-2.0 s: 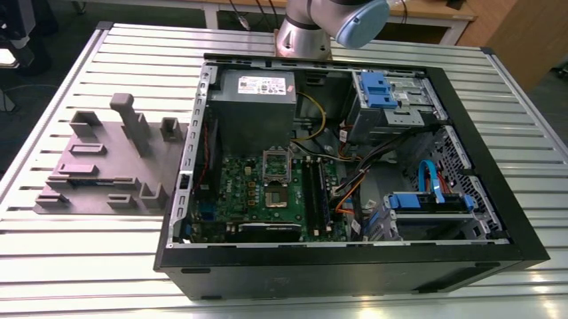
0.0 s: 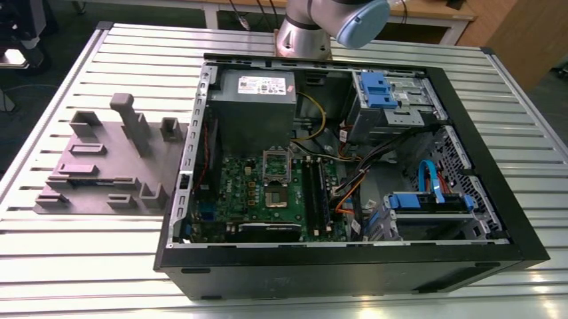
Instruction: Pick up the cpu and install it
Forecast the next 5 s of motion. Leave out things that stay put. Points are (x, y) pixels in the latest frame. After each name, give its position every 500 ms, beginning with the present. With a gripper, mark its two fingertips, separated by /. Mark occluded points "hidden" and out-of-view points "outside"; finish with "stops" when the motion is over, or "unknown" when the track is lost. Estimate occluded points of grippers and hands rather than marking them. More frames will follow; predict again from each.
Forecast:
square silver CPU: (12, 58) (15, 58) (18, 58) (20, 58) (23, 58) (25, 58) (28, 58) (30, 58) (33, 59) (35, 59) (38, 59)
gripper: (35, 66)/(2, 65) (37, 67)/(5, 65) (39, 67)/(7, 66) (42, 67)/(10, 66) (44, 67)/(12, 66) (47, 67)/(15, 66) (49, 67)/(17, 66) (51, 67)/(19, 66) (54, 67)/(22, 66) (57, 67)/(25, 66) (59, 67)/(27, 66)

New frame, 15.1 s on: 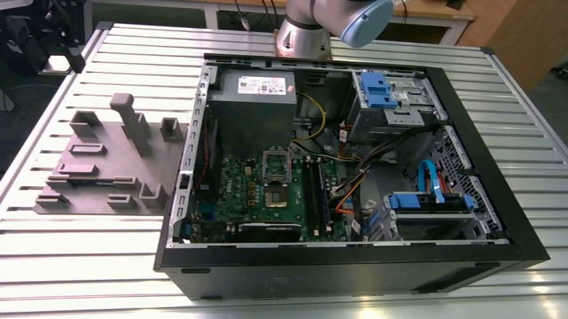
square silver CPU: (58, 63) (58, 64) (59, 64) (60, 64) (63, 64) (65, 64) (67, 64) (69, 64) (71, 64) stops
gripper: (78, 72)/(46, 71) (78, 72)/(46, 71) (80, 72)/(49, 71) (81, 72)/(49, 71) (82, 72)/(50, 71) (84, 72)/(52, 71) (87, 72)/(55, 71) (91, 73)/(60, 72) (92, 73)/(60, 72) stops

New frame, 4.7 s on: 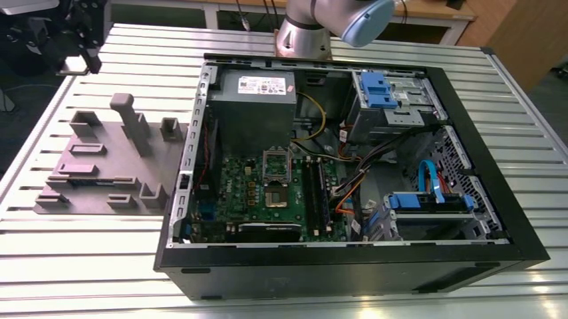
square silver CPU: (74, 64) (76, 64) (77, 64) (79, 64) (80, 64) (82, 64) (83, 64) (85, 64) (86, 64) stops
gripper: (94, 73)/(62, 72) (97, 73)/(65, 72) (98, 73)/(66, 72) (99, 73)/(67, 72) (100, 73)/(69, 72) (102, 73)/(71, 72) (104, 73)/(73, 72) (106, 73)/(74, 72) stops

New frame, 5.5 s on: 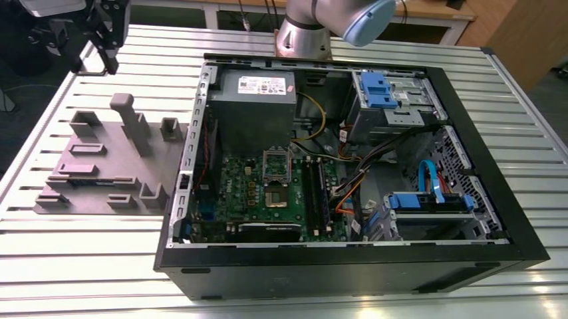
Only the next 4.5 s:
square silver CPU: (91, 65) (92, 65) (94, 65) (96, 65) (97, 65) (99, 65) (101, 65) (103, 65) (106, 65) (108, 65)
gripper: (111, 73)/(80, 72) (113, 73)/(82, 72) (115, 73)/(83, 72) (116, 73)/(85, 72) (117, 73)/(86, 72) (119, 74)/(88, 72) (121, 74)/(90, 72) (124, 74)/(93, 73) (126, 74)/(95, 73) (129, 74)/(98, 73)

